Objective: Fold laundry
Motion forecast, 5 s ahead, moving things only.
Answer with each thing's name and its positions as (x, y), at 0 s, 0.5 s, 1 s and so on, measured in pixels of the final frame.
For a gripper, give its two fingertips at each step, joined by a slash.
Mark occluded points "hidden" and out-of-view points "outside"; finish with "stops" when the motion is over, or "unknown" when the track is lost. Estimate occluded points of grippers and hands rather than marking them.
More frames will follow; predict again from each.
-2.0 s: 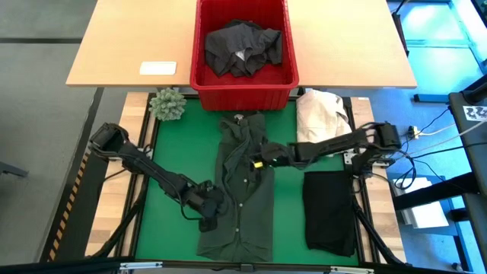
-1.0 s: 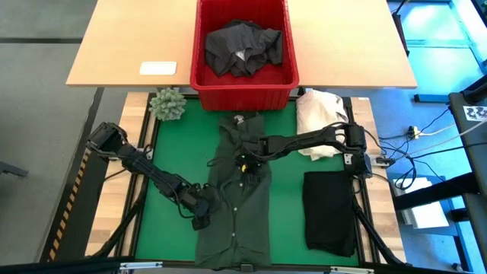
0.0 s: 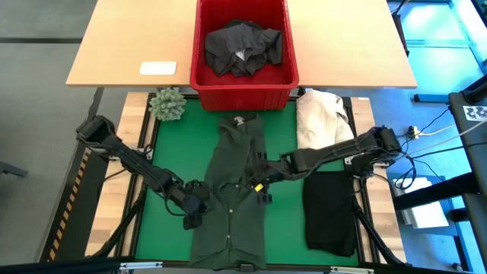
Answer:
left gripper: (213, 200)/(210, 211) (205, 205)/(200, 219) (203, 213)/(198, 224) (201, 220)/(196, 230) (200, 228)/(195, 235) (201, 235)/(196, 243) (202, 240)/(196, 247) (198, 239)/(191, 248) (195, 243)/(187, 253) (194, 248)/(186, 257) (195, 251)/(189, 259)
right gripper: (249, 175)/(250, 184) (262, 183)/(265, 193) (264, 197)/(268, 207) (267, 211)/(272, 220) (270, 223)/(275, 232) (271, 230)/(276, 237) (266, 238)/(271, 246) (263, 241)/(270, 250) (260, 243)/(268, 252) (259, 245)/(266, 255) (259, 246)/(264, 255)

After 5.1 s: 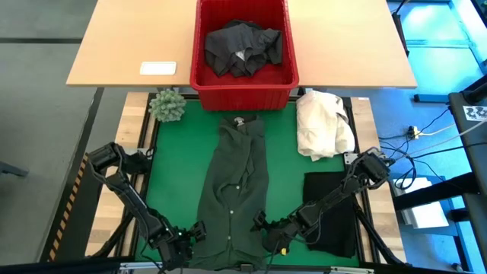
dark green button-up shirt: (234, 196) (234, 196) (234, 196) (235, 195) (238, 200) (239, 207) (240, 197) (240, 181) (240, 171) stops
left gripper: (196, 251)/(189, 260) (195, 255)/(193, 257) (200, 250)/(198, 252) (205, 238)/(204, 241) (207, 240)/(206, 242) (208, 248)/(207, 250) (212, 221)/(212, 223) (213, 181)/(214, 184) (215, 157)/(215, 160) stops
right gripper: (259, 247)/(264, 255) (260, 250)/(262, 252) (259, 243)/(260, 246) (255, 231)/(256, 233) (258, 236)/(259, 238) (265, 243)/(265, 245) (266, 218)/(267, 221) (271, 182)/(271, 184) (266, 154)/(266, 156) stops

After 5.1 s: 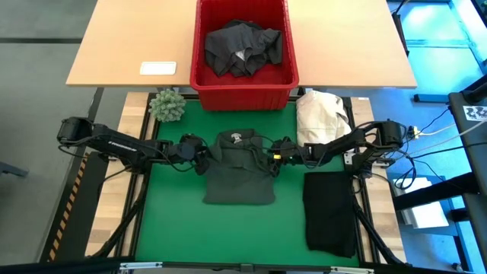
left gripper: (214, 156)/(215, 158) (212, 148)/(214, 157) (212, 145)/(215, 155) (215, 162)/(215, 172) (217, 166)/(217, 176) (221, 167)/(221, 178) (230, 164)/(230, 174) (232, 145)/(237, 155) (238, 151)/(240, 157) (233, 158)/(233, 161) (237, 152)/(237, 155)
right gripper: (264, 156)/(264, 158) (265, 154)/(266, 160) (272, 145)/(271, 155) (275, 140)/(270, 151) (274, 138)/(269, 150) (270, 137)/(265, 148) (269, 137)/(264, 149) stops

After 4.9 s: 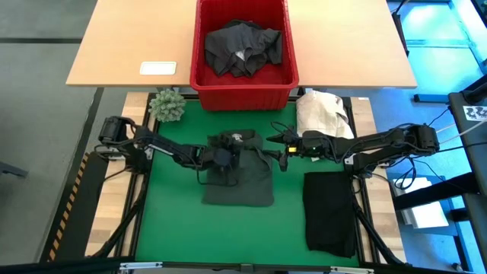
left gripper: (236, 155)/(236, 158) (239, 142)/(240, 145) (242, 148)/(243, 151) (240, 154)/(240, 157) (240, 155)/(240, 158) (240, 151)/(240, 155) (240, 151)/(240, 155) (241, 150)/(241, 153) (241, 150)/(241, 153) (241, 150)/(241, 153) (241, 151)/(241, 159)
right gripper: (266, 139)/(262, 151) (266, 139)/(262, 151) (268, 145)/(269, 159) (271, 168)/(275, 183) (272, 171)/(276, 185) (271, 173)/(274, 185) (272, 161)/(273, 170) (267, 157)/(269, 162) (266, 142)/(267, 145) (272, 135)/(271, 138) (274, 129)/(270, 140)

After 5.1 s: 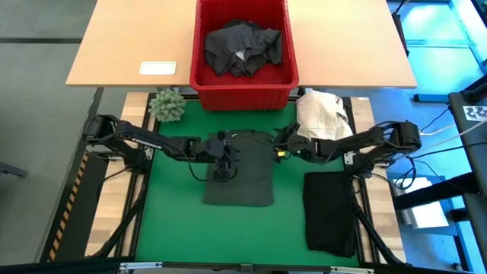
left gripper: (241, 151)/(240, 160) (238, 155)/(237, 165) (237, 161)/(236, 171) (235, 168)/(234, 178) (234, 172)/(233, 182) (234, 178)/(232, 187) (231, 181)/(229, 191) (227, 182)/(225, 191) (226, 183)/(224, 192) (226, 183)/(224, 193) (227, 186)/(225, 195)
right gripper: (274, 129)/(270, 140) (270, 139)/(266, 152) (267, 144)/(264, 158) (263, 151)/(261, 164) (261, 161)/(260, 175) (264, 172)/(264, 186) (268, 179)/(268, 193) (270, 182)/(271, 196) (270, 183)/(272, 198) (270, 190)/(274, 204) (269, 190)/(274, 205)

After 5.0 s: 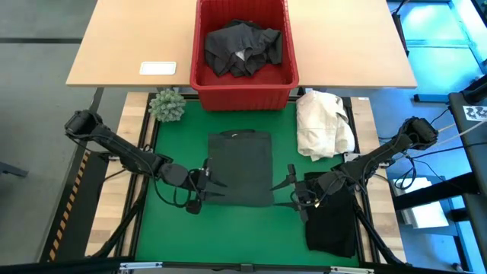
left gripper: (228, 186)/(225, 196) (226, 186)/(224, 195) (224, 186)/(222, 194) (224, 184)/(222, 193) (223, 189)/(221, 198) (222, 192)/(220, 201) (221, 194)/(219, 203) (221, 196)/(218, 205) (221, 196)/(216, 208) (216, 199)/(212, 212) (214, 199)/(209, 212)
right gripper: (269, 190)/(274, 205) (269, 189)/(274, 203) (269, 187)/(274, 202) (278, 180)/(281, 195) (276, 181)/(278, 195) (275, 182)/(276, 196) (274, 184)/(276, 197) (273, 185)/(275, 198) (272, 184)/(274, 198) (267, 197)/(271, 210) (261, 200)/(266, 214)

